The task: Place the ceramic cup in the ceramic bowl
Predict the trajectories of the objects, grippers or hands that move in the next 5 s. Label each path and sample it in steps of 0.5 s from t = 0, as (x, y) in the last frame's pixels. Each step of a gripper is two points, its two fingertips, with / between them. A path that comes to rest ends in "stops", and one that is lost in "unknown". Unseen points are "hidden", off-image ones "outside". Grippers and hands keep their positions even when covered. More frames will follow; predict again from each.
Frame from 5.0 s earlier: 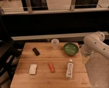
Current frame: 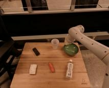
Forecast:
translucent white cup: (55, 44) (55, 44) (55, 44) (56, 44) (56, 45) (56, 45) (56, 45) (57, 45) stops
robot's right gripper: (67, 46)/(65, 41) (67, 47)/(65, 39) (67, 47)/(62, 38) (65, 47)/(57, 39) (64, 48)/(57, 41) (64, 49)/(57, 42) (64, 50)/(56, 43) (64, 50)/(56, 43) (62, 49)/(56, 44) (61, 49)/(57, 45) (62, 47)/(61, 45)

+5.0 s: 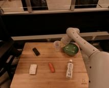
translucent white cup: (57, 46) (59, 45) (60, 45) (62, 44) (63, 44) (65, 43) (67, 43) (68, 42) (70, 42) (71, 41) (73, 41)
green ceramic bowl: (71, 49) (71, 49) (71, 49) (72, 49) (72, 49) (72, 49) (72, 49) (73, 49) stops
robot's right gripper: (62, 47)/(61, 45) (64, 46)/(62, 45) (66, 45)/(64, 44) (68, 46)/(67, 44) (68, 43)/(67, 42) (69, 43)/(68, 41) (75, 43)/(73, 41) (75, 43)/(75, 42) (76, 43)/(76, 42) stops

